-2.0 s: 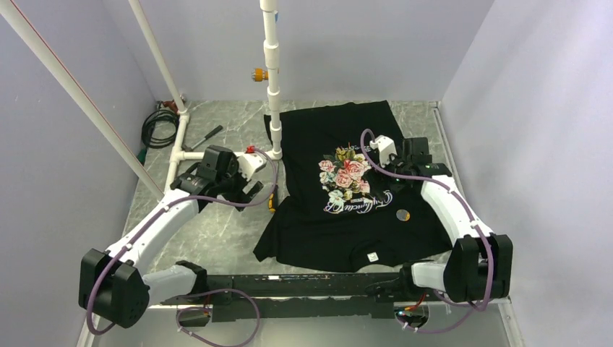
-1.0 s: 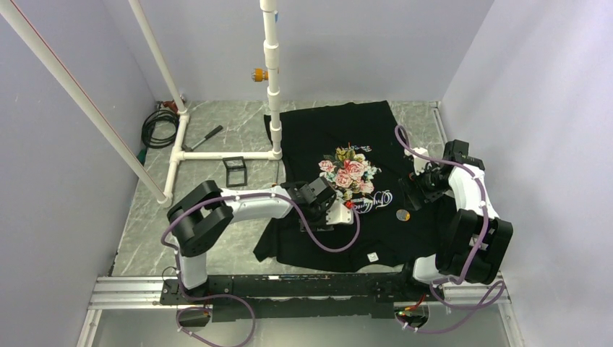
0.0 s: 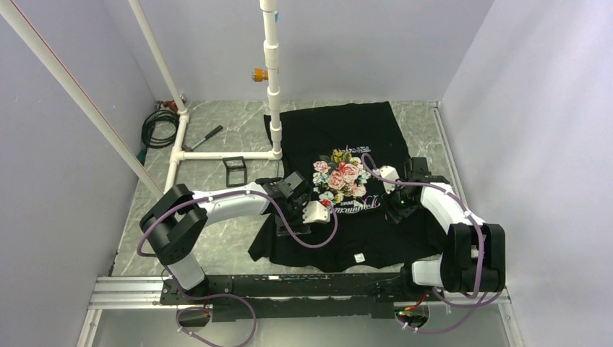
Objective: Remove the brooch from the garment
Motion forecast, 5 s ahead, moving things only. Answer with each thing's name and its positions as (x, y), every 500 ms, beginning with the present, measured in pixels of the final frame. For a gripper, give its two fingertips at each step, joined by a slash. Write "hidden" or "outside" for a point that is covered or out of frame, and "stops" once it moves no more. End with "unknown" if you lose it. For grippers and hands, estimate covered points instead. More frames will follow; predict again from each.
round brooch: (392, 217) hidden hidden hidden (396, 201) (387, 198) (373, 199) (366, 197) stops
black floral T-shirt: (345, 190) (345, 190) (345, 189) (345, 188) (344, 187) (342, 187) (338, 187) (335, 188) stops
robot's left gripper: (291, 215)/(291, 234) (295, 215)/(296, 233) (296, 216)/(297, 234) (296, 216)/(297, 234) (297, 216)/(298, 234) (307, 211)/(308, 230) (328, 183)/(334, 203) (344, 182)/(352, 202) (348, 191)/(356, 209) (346, 189)/(358, 205) (338, 196)/(346, 211)
robot's right gripper: (388, 220)/(398, 212) (385, 222)/(394, 214) (391, 214)/(394, 212) (400, 206)/(400, 206) (397, 201)/(398, 200) (389, 196)/(390, 196) (377, 201)/(377, 200) (370, 198)/(370, 197) stops

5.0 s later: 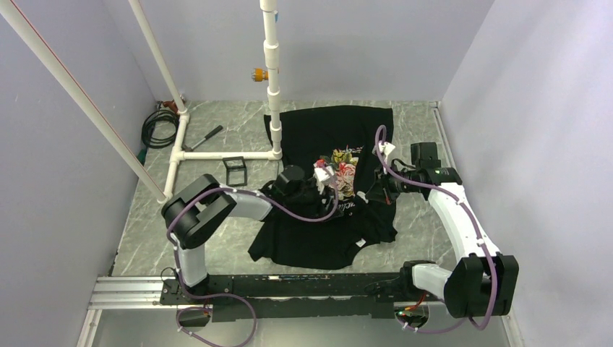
round brooch: (362, 196) (351, 205) (346, 210) (346, 200) (348, 202) (347, 203) (347, 202) (345, 198) stops
robot's left gripper: (337, 198)/(344, 213) (344, 192)/(346, 208) (345, 205)/(345, 210) (342, 200)/(342, 200) (344, 201)/(344, 201) (343, 203)/(343, 203) (345, 203)/(345, 203) (344, 185)/(345, 209) (345, 183)/(351, 204) (344, 186)/(350, 200) (340, 196)/(342, 209)
robot's right gripper: (365, 196)/(366, 196) (354, 206)/(354, 205) (348, 210)/(348, 209) (352, 203)/(356, 193) (351, 199)/(355, 190) (351, 206)/(354, 196) (351, 207)/(353, 201) (351, 201)/(352, 201) stops

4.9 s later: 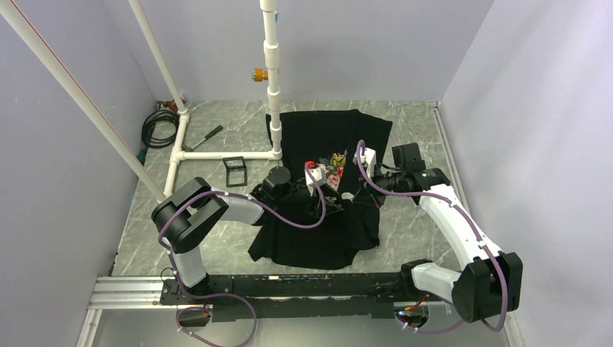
robot's left gripper: (339, 196)/(342, 209) (341, 194)/(343, 206) (345, 195)/(346, 205) (347, 194)/(348, 204) (346, 196)/(347, 203) (347, 197)/(347, 201) (347, 196)/(347, 199) (346, 192)/(348, 195) (341, 185)/(345, 196) (340, 187)/(344, 198) (343, 197)/(344, 202)

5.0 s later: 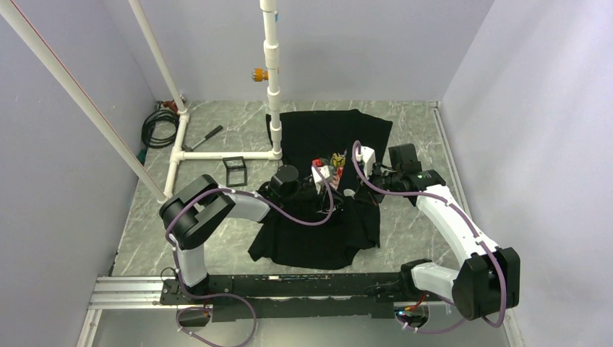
round brooch: (349, 193) (350, 196) (353, 194) (352, 182) (342, 181) (325, 190) (317, 191) stops
robot's left gripper: (343, 198)/(344, 201) (344, 201)/(344, 201) (344, 201)/(344, 201) (339, 195)/(343, 209) (315, 180)/(320, 205) (303, 185)/(306, 208) (309, 184)/(312, 199) (313, 183)/(315, 195) (316, 187)/(318, 194) stops
robot's right gripper: (355, 196)/(355, 196) (355, 200)/(355, 200) (360, 198)/(361, 197) (366, 179)/(366, 179) (345, 184)/(345, 184) (327, 195)/(327, 195) stops

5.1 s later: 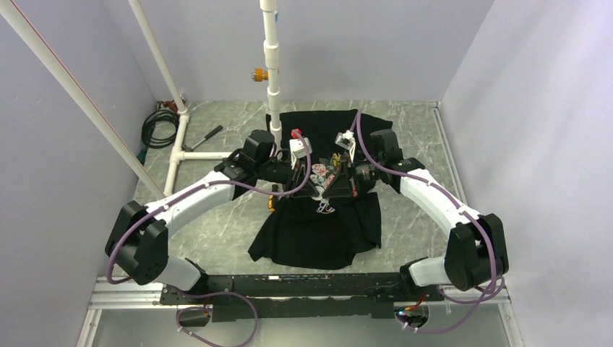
round brooch: (317, 194) (318, 194) (319, 195) (321, 196) (322, 198) (322, 199) (319, 199) (318, 198) (318, 198) (315, 198) (301, 195)
robot's left gripper: (318, 191)/(318, 193) (319, 193)/(319, 194) (320, 194)/(320, 195) (322, 197)/(322, 198) (324, 199)/(324, 200) (324, 199)/(324, 201) (321, 195)/(322, 199) (318, 188)/(319, 194) (317, 192)/(317, 194) (315, 197)/(315, 197) (289, 190)/(289, 190)

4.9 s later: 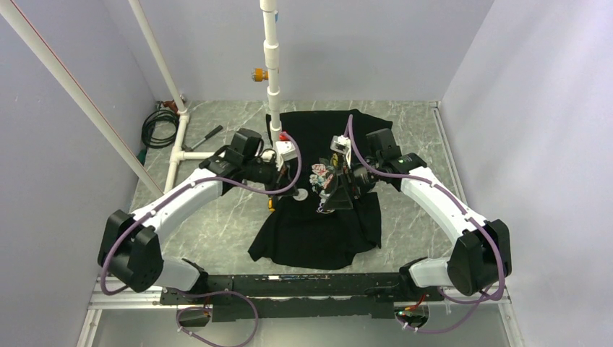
round brooch: (301, 195) hidden hidden hidden hidden hidden hidden hidden hidden (235, 173) (235, 173)
robot's left gripper: (298, 193)/(298, 193) (247, 191)/(247, 191) (223, 179)/(223, 179) (228, 179)/(228, 179) (231, 173)/(231, 173) (232, 171)/(232, 171) (233, 167)/(236, 173) (238, 162)/(246, 178) (263, 176)/(268, 195) (269, 190)/(272, 209) (273, 203)/(273, 221)
robot's right gripper: (323, 207)/(324, 192) (336, 190)/(344, 176) (339, 190)/(350, 175) (340, 191)/(350, 176) (340, 191)/(350, 176) (340, 191)/(350, 176) (339, 191)/(350, 176) (342, 192)/(353, 178) (366, 206)/(381, 195) (366, 204)/(380, 194) (381, 198)/(381, 198)

